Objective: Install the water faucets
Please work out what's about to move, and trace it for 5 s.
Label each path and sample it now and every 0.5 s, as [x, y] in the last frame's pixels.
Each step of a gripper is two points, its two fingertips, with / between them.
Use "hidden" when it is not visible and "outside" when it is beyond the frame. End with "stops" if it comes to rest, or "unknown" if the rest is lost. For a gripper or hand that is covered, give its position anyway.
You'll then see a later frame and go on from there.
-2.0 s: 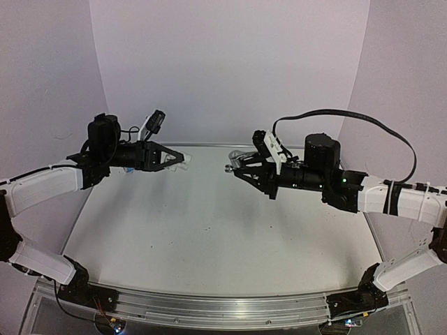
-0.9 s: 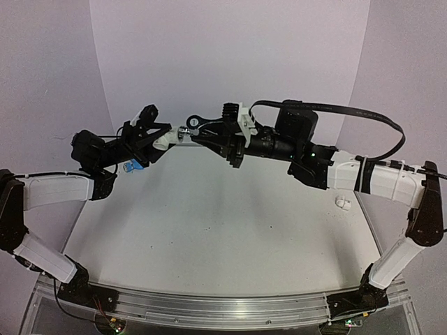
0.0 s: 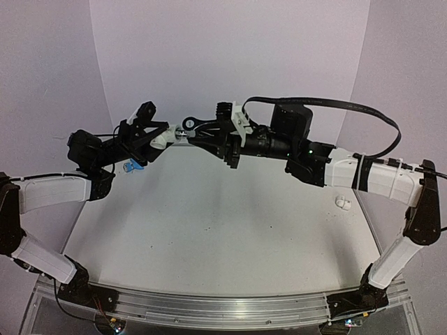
chrome lever faucet: [195, 130] [193, 125] [190, 119] [189, 115] [190, 114] [187, 109] [184, 109] [184, 117] [196, 125] [214, 133] [220, 140]
white plastic elbow fitting: [165, 137] [162, 134] [159, 131] [158, 127] [159, 128] [157, 127] [155, 127] [159, 135] [162, 146] [165, 160] [160, 227]
left gripper: [168, 125]/[170, 142] [165, 125]/[165, 140] [160, 124]/[159, 138] [160, 122]/[158, 133] [163, 124]/[160, 131] [161, 126]/[158, 122] [160, 128]/[156, 117] [165, 139]/[162, 127] [169, 148]/[166, 139] [172, 158]/[170, 155] [168, 227]/[155, 224]
right gripper: [188, 140]/[191, 131] [185, 137]/[188, 129] [182, 133]/[184, 126] [181, 128]/[182, 122] [182, 126]/[183, 121] [178, 121]/[180, 117] [175, 119]/[177, 116] [177, 126]/[179, 124] [189, 134]/[191, 131] [207, 142]/[209, 140] [213, 151]/[215, 147]

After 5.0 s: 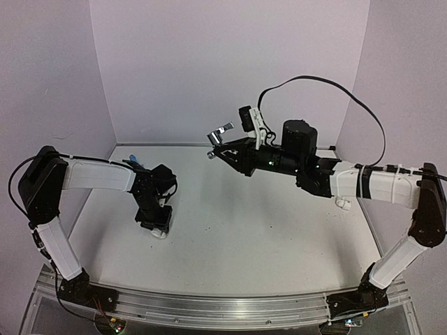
chrome lever faucet: [220, 140] [218, 149] [211, 153] [208, 151] [207, 158] [207, 166] [206, 169] [211, 172] [230, 173] [241, 173] [241, 171]
white plastic elbow fitting: [160, 231] [163, 232] [163, 232] [163, 232] [163, 232] [163, 232] [163, 232] [163, 232] [163, 232] [165, 224] [170, 206]
left gripper: [168, 232]/[154, 228] [181, 202]/[159, 200] [200, 131]/[198, 127] [212, 144]/[209, 139] [212, 151]/[208, 148] [213, 159]/[208, 157] [212, 162]/[207, 160] [205, 173]/[198, 171] [184, 205]/[169, 207] [175, 216]/[157, 219] [179, 204]/[164, 206]
right gripper: [213, 151]/[215, 148] [211, 160]/[213, 156] [204, 164]/[207, 161] [200, 162]/[203, 158] [201, 170]/[203, 166] [202, 178]/[203, 173] [199, 182]/[200, 177] [202, 184]/[203, 179] [221, 185]/[223, 179] [232, 184]/[234, 178] [232, 181]/[235, 176]

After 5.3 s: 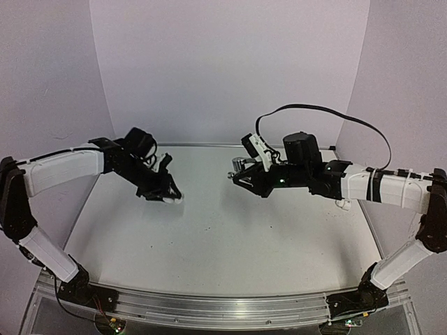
chrome lever faucet: [242, 170] [227, 150] [211, 131] [201, 125] [198, 121] [195, 116] [193, 115] [189, 114] [186, 112] [184, 115] [182, 120]
white plastic elbow fitting: [173, 197] [170, 168] [168, 139] [167, 132] [164, 130] [161, 127] [160, 129] [157, 128] [154, 126] [153, 128] [153, 132]
left gripper: [181, 197]/[168, 199] [176, 166]/[167, 172] [170, 136]/[166, 146] [170, 129]/[165, 139] [168, 128]/[163, 136] [165, 126]/[161, 132] [164, 130]/[161, 128] [162, 133]/[158, 125] [159, 134]/[155, 123] [158, 136]/[154, 124] [158, 141]/[154, 128]
right gripper: [233, 180]/[235, 174] [217, 163]/[219, 157] [201, 146]/[203, 139] [188, 140]/[191, 132] [186, 137]/[188, 129] [183, 132]/[185, 126] [181, 130]/[183, 125] [177, 128]/[179, 123] [173, 125]/[175, 121] [171, 127]/[173, 124] [170, 132]/[172, 128]

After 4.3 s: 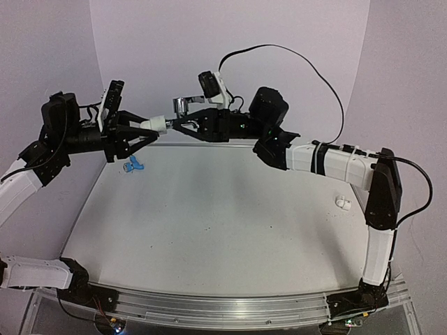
chrome lever faucet: [184, 113] [183, 119] [183, 127] [186, 140] [202, 135] [203, 141] [200, 138] [197, 135] [194, 134] [191, 134] [189, 135]
white plastic elbow fitting: [153, 126] [153, 131] [154, 137] [159, 150] [163, 144] [166, 147] [165, 151] [163, 153] [161, 151] [159, 150] [157, 149]
left gripper: [158, 135]/[154, 123] [158, 140]/[154, 127] [160, 147]/[155, 133] [164, 160]/[159, 146] [167, 145]/[163, 144] [166, 143]/[165, 155] [166, 146]/[166, 161] [164, 147]/[165, 163] [162, 146]/[162, 161] [160, 145]/[160, 159] [158, 146]/[157, 157]
right gripper: [172, 126]/[174, 122] [171, 130]/[172, 127] [171, 138]/[172, 134] [175, 153]/[175, 147] [191, 147]/[193, 143] [192, 156]/[194, 149] [189, 153]/[192, 145] [186, 149]/[189, 141] [183, 148]/[186, 140] [180, 149]/[183, 141] [178, 150]/[181, 143]

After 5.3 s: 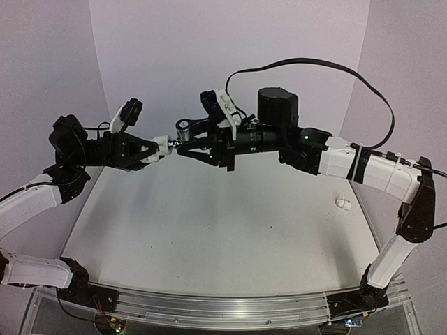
chrome lever faucet: [188, 135] [187, 128] [185, 122] [182, 120] [179, 122] [185, 133] [194, 147] [192, 145] [188, 139] [185, 133] [190, 136]
white plastic elbow fitting: [156, 149] [157, 147] [159, 146] [161, 147] [159, 148] [161, 154] [164, 163] [164, 164] [164, 163] [165, 160] [163, 169]
left gripper: [158, 147]/[156, 156] [159, 147]/[156, 152] [161, 149]/[157, 146] [163, 153]/[158, 145] [164, 156]/[157, 146] [164, 161]/[158, 151] [164, 168]/[160, 158] [163, 168]/[159, 159] [163, 167]/[159, 158] [166, 165]/[161, 155] [166, 173]/[159, 165]
right gripper: [177, 151]/[180, 144] [176, 146]/[177, 140] [174, 139]/[176, 133] [172, 136]/[173, 130] [169, 136]/[171, 131] [176, 147]/[177, 142] [186, 165]/[188, 157] [183, 163]/[185, 156] [178, 157]/[180, 150] [176, 150]/[178, 144] [181, 152]/[183, 146]

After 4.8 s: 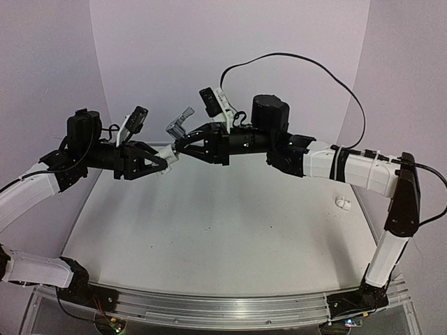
chrome lever faucet: [183, 131] [203, 148] [223, 165] [225, 169] [226, 171] [225, 159] [225, 152] [225, 150] [225, 152] [226, 159] [226, 167]
white plastic elbow fitting: [166, 158] [159, 189] [153, 219] [156, 226] [159, 232] stops
left gripper: [167, 164]/[161, 154] [163, 192]/[154, 188] [160, 221]/[146, 221] [166, 218]/[149, 215] [175, 210]/[155, 205] [198, 172]/[190, 168] [212, 150]/[209, 147] [214, 152]/[212, 149] [215, 158]/[213, 155] [215, 164]/[212, 161] [213, 171]/[211, 168]
right gripper: [175, 147]/[177, 141] [195, 163]/[197, 157] [216, 178]/[217, 173] [217, 181]/[218, 176] [217, 182]/[219, 177] [216, 166]/[218, 163] [215, 157]/[217, 154] [215, 156]/[217, 152] [222, 160]/[224, 154] [225, 172]/[228, 163] [223, 183]/[226, 172]

